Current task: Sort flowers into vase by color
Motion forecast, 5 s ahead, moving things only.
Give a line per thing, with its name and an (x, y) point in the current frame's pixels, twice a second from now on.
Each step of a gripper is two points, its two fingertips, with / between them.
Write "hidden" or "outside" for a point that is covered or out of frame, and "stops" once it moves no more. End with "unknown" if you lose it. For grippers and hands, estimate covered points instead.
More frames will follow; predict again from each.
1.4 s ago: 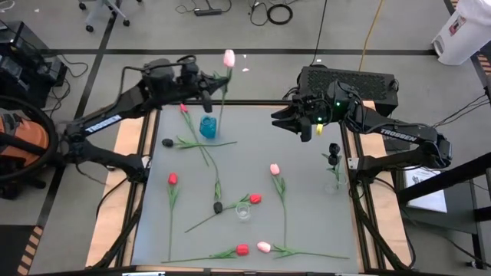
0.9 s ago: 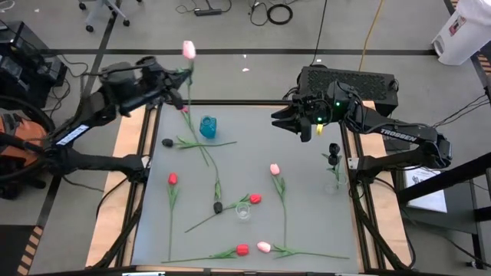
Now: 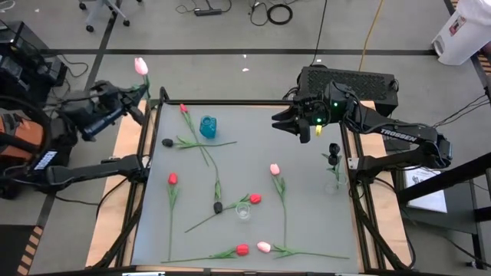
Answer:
pink tulip: (147, 90) (165, 86) (182, 82) (196, 79) (201, 82) (202, 82) (206, 89) (209, 97) stops
robot's left gripper: (148, 86)/(148, 86) (173, 83)/(173, 83) (190, 77)/(190, 77) (196, 75)/(196, 75) (202, 78)/(203, 78) (203, 79)/(203, 79) (201, 78)/(205, 80) (198, 80)/(203, 83) (186, 76)/(190, 80) (187, 82)/(191, 86) (192, 88)/(196, 92)
robot's right gripper: (272, 125)/(271, 118) (271, 122)/(271, 116) (271, 122)/(271, 116) (271, 123)/(271, 117) (271, 123)/(271, 117) (271, 124)/(271, 117) (271, 124)/(271, 117) (271, 124)/(271, 117) (271, 124)/(271, 117) (284, 119)/(283, 112) (313, 122)/(309, 115)

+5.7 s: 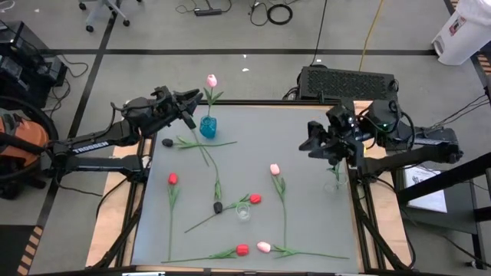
robot's left gripper: (200, 91)/(203, 95) (201, 93)/(205, 97) (207, 105)/(209, 110) (208, 112)/(210, 117) (208, 112)/(210, 117) (208, 111)/(210, 117) (208, 112)/(210, 117) (208, 112)/(210, 117) (208, 112)/(210, 117) stops
robot's right gripper: (309, 155)/(300, 149) (294, 166)/(286, 159) (259, 194)/(260, 189) (267, 198)/(274, 193) (273, 192)/(282, 189) (272, 195)/(282, 191) (270, 183)/(279, 178) (272, 169)/(281, 165) (276, 157)/(284, 153) (280, 164)/(287, 161) (273, 172)/(280, 168)

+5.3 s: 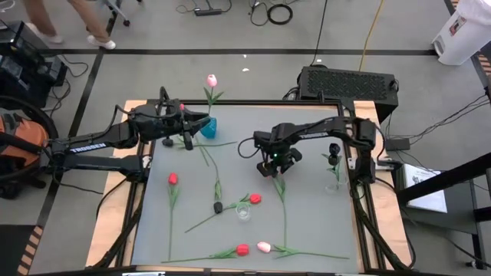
pink tulip: (282, 196) (279, 196) (280, 195) (281, 194) (286, 193) (285, 191) (278, 186) (270, 182) (257, 153) (243, 131) (232, 125)
robot's right gripper: (273, 178)/(281, 175) (269, 181)/(276, 177) (270, 179)/(277, 175) (272, 177)/(278, 174) (275, 176)/(275, 176) (275, 176)/(275, 176) (270, 177)/(271, 177) (257, 165)/(257, 165) (245, 136)/(246, 136) (233, 109)/(234, 109) (223, 104)/(223, 104)

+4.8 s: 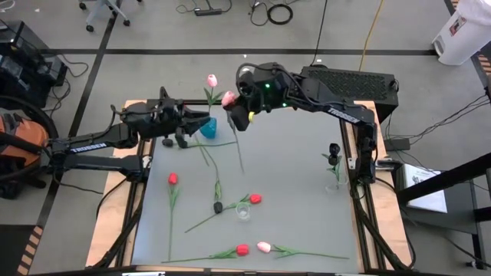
pink tulip: (234, 125) (228, 125) (226, 125) (226, 125) (226, 125) (225, 127) (218, 123) (211, 117) (205, 105) (200, 94) (195, 84)
robot's left gripper: (210, 115)/(210, 119) (218, 118)/(219, 122) (224, 118)/(223, 124) (226, 115)/(225, 123) (226, 117)/(225, 120) (226, 120)/(225, 120) (225, 118)/(225, 119) (208, 110)/(208, 110) (192, 98)/(192, 98) (187, 82)/(187, 82) (197, 79)/(197, 79)
robot's right gripper: (225, 106)/(225, 106) (220, 106)/(220, 106) (219, 107)/(219, 106) (218, 107)/(218, 107) (218, 107)/(218, 107) (217, 112)/(218, 109) (220, 116)/(223, 108) (230, 116)/(233, 108) (231, 128)/(234, 120) (237, 132)/(239, 123) (250, 120)/(252, 111)

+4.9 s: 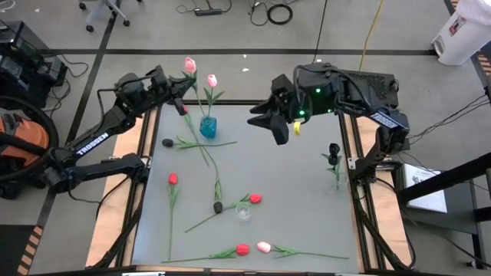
pink tulip: (195, 84) (196, 84) (196, 84) (197, 87) (197, 87) (201, 92) (215, 100) stops
robot's left gripper: (195, 79)/(195, 80) (199, 79)/(199, 79) (197, 77)/(197, 77) (197, 81)/(198, 81) (197, 81)/(198, 82) (199, 83)/(200, 85) (199, 84)/(203, 90) (188, 86)/(192, 92) (175, 106)/(178, 111) (172, 134)/(175, 135) (171, 149)/(174, 149)
robot's right gripper: (249, 121)/(251, 112) (251, 121)/(253, 112) (251, 121)/(253, 112) (251, 121)/(253, 112) (251, 121)/(253, 112) (251, 121)/(253, 112) (251, 121)/(253, 112) (254, 125)/(256, 115) stops

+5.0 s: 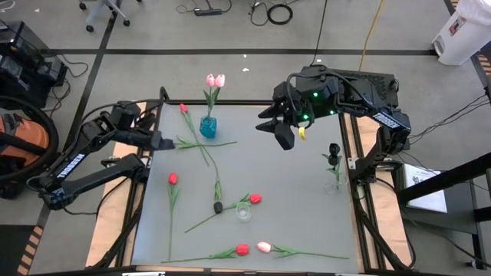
robot's left gripper: (171, 149)/(174, 149) (167, 164)/(170, 163) (191, 154)/(194, 153) (207, 182)/(212, 181) (174, 186)/(181, 185) (165, 192)/(172, 192) (164, 197)/(171, 197) (166, 199)/(173, 199) (169, 200)/(175, 200) (173, 200)/(174, 200) (182, 200)/(182, 200)
robot's right gripper: (257, 127)/(259, 117) (259, 129)/(260, 119) (259, 128)/(260, 116) (279, 127)/(278, 115) (289, 120)/(288, 108) stops

